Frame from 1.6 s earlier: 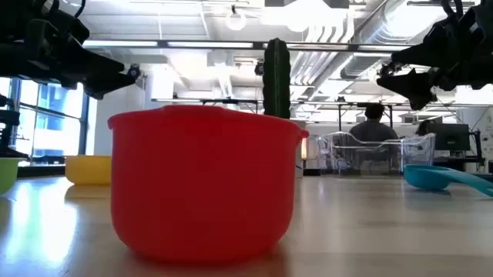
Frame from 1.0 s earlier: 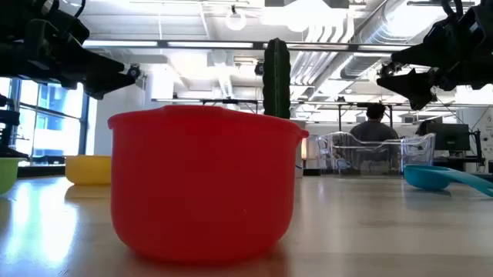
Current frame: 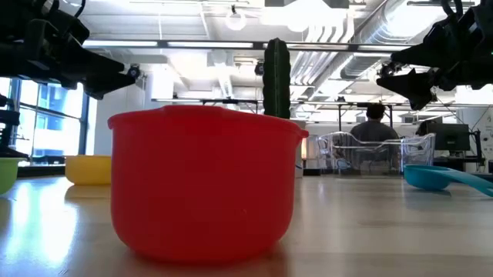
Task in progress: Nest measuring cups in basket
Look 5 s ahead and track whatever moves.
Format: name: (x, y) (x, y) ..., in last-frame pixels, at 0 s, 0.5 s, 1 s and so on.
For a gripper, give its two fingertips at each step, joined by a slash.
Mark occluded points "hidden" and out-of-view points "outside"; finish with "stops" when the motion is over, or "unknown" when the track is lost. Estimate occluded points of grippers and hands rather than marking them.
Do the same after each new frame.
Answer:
robot's left gripper: (135, 81)/(124, 70) (135, 81)/(124, 70) (135, 81)/(124, 70) (136, 86)/(130, 67) (136, 88)/(138, 67) (135, 88)/(138, 68) (135, 88)/(138, 66) (135, 59)/(135, 36) (145, 55)/(149, 33) (155, 63)/(164, 42) (145, 58)/(155, 37)
robot's right gripper: (390, 60)/(376, 83) (390, 60)/(376, 83) (390, 60)/(377, 83) (390, 60)/(377, 83) (390, 60)/(376, 83) (390, 60)/(376, 83) (390, 60)/(376, 83) (390, 60)/(376, 83) (390, 59)/(376, 84) (383, 57)/(376, 88) (388, 16)/(376, 51)

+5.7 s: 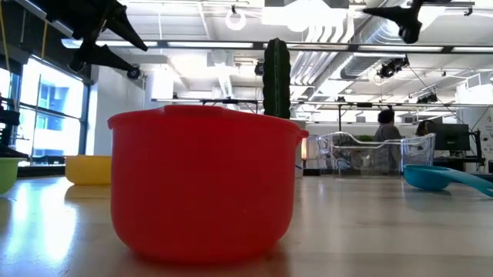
red measuring cup: (205, 183) (205, 183) (205, 183) (205, 183) (205, 183) (207, 183) (202, 159) (193, 116) (187, 69) (196, 82) (205, 94)
robot's left gripper: (135, 70)/(147, 52) (135, 70)/(147, 52) (135, 70)/(147, 52) (135, 70)/(147, 52) (135, 70)/(147, 51) (135, 70)/(146, 52) (131, 74)/(143, 57) (128, 75)/(140, 55) (128, 81)/(142, 59) (145, 96)/(160, 75) (159, 91)/(175, 69)
robot's right gripper: outside/(355, 14) (310, 9)/(325, 50) outside/(287, 36) (242, 31)/(291, 91) (253, 128)/(308, 172) (251, 175)/(295, 201) (240, 178)/(244, 180) (198, 111)/(198, 111) (209, 84)/(209, 84) (214, 97)/(214, 97) (220, 104)/(221, 104)

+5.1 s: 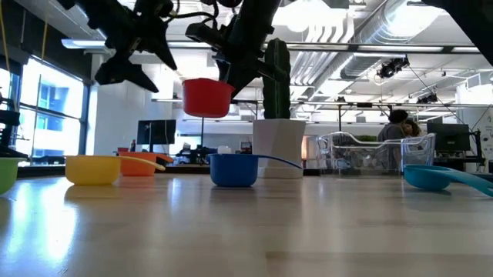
red measuring cup: (207, 98) (210, 100) (209, 101) (209, 100) (217, 103) (212, 101) (209, 91) (203, 87) (200, 89) (196, 91) (192, 92)
robot's left gripper: (159, 92)/(175, 72) (175, 101)/(191, 85) (179, 104)/(196, 88) (175, 107)/(191, 91) (176, 106)/(191, 93) (190, 94)/(200, 79) (187, 96)/(197, 81) (180, 101)/(190, 87) (181, 100)/(188, 88) (185, 94)/(186, 92) (187, 95)/(187, 94)
robot's right gripper: (221, 105)/(221, 105) (222, 106)/(222, 106) (218, 105)/(218, 105) (219, 106)/(219, 107) (226, 110)/(227, 110) (220, 107)/(220, 108) (220, 98)/(220, 98) (210, 93)/(210, 93) (210, 91)/(210, 92) (205, 89)/(205, 89) (202, 85)/(207, 90)

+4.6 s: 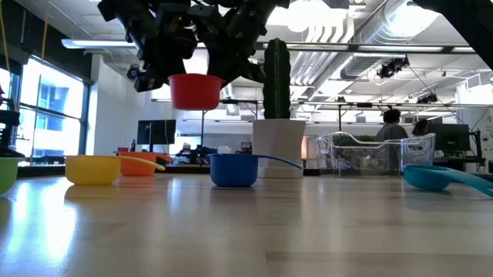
red measuring cup: (196, 92) (192, 92) (190, 91) (182, 95) (170, 102) (154, 118) (151, 120) (152, 120) (145, 133) (140, 141) (138, 145)
robot's left gripper: (185, 94)/(186, 93) (187, 95)/(187, 94) (187, 95)/(187, 94) (183, 97)/(183, 96) (170, 106)/(171, 106) (153, 118)/(153, 118) (145, 122)/(145, 122) (153, 111)/(153, 111) (146, 129)/(146, 129) (144, 138)/(144, 138) (143, 145)/(143, 145)
robot's right gripper: (205, 89)/(205, 89) (202, 85)/(208, 90) (200, 82)/(210, 92) (202, 81)/(215, 95) (213, 74)/(226, 89) (215, 58)/(226, 76) (215, 62)/(226, 78) (212, 65)/(223, 79) stops

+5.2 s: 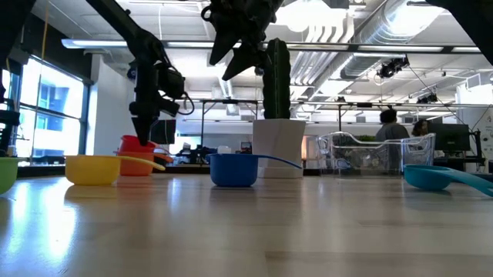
red measuring cup: (138, 146) (138, 158) (138, 162) (138, 162) (138, 162) (143, 162) (154, 162) (161, 162) stops
orange measuring cup: (137, 164) (137, 164) (137, 164) (137, 164) (137, 164) (142, 164) (153, 164) (160, 165) stops
robot's left gripper: (143, 145)/(143, 145) (140, 144)/(139, 145) (144, 146)/(143, 146) (145, 149)/(146, 150) (139, 153)/(140, 154) (145, 155)/(146, 156) (156, 156)/(156, 156) (159, 156)/(159, 156) (182, 132)/(183, 131) (179, 94)/(181, 92) (163, 59)/(164, 56)
robot's right gripper: (212, 65)/(223, 79) (212, 65)/(223, 79) (212, 65)/(223, 79) (211, 64)/(223, 79) (211, 64)/(223, 79) (211, 64)/(223, 79) (216, 57)/(228, 74) (226, 40)/(237, 59) (229, 26)/(241, 47) (234, 13)/(245, 37) (259, 44)/(269, 55)

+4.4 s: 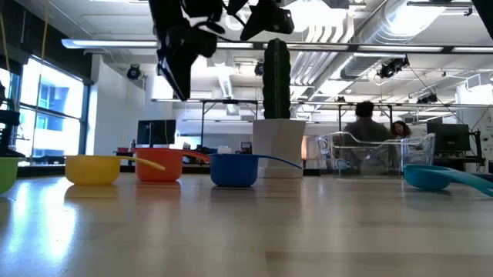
dark blue measuring cup: (236, 169) (236, 169) (236, 169) (236, 169) (236, 169) (236, 169) (243, 168) (203, 122) (180, 92) (183, 86) (182, 85)
robot's left gripper: (184, 101)/(186, 99) (166, 66)/(167, 63) (146, 45)/(147, 41) (133, 39)/(135, 35) (133, 40)/(135, 36) (136, 43)/(139, 39) (137, 45)/(140, 42) (137, 45)/(140, 42) (143, 36)/(146, 32) (147, 34)/(151, 30) (147, 39)/(149, 35)
robot's right gripper: (232, 16)/(243, 39) (255, 33)/(265, 46) (241, 68)/(252, 83) (223, 94)/(228, 106) (220, 127)/(221, 132) (232, 168)/(233, 166) (236, 170)/(236, 170) (196, 117)/(196, 117) (182, 97)/(182, 97) (175, 73)/(174, 73) (183, 87)/(183, 87)

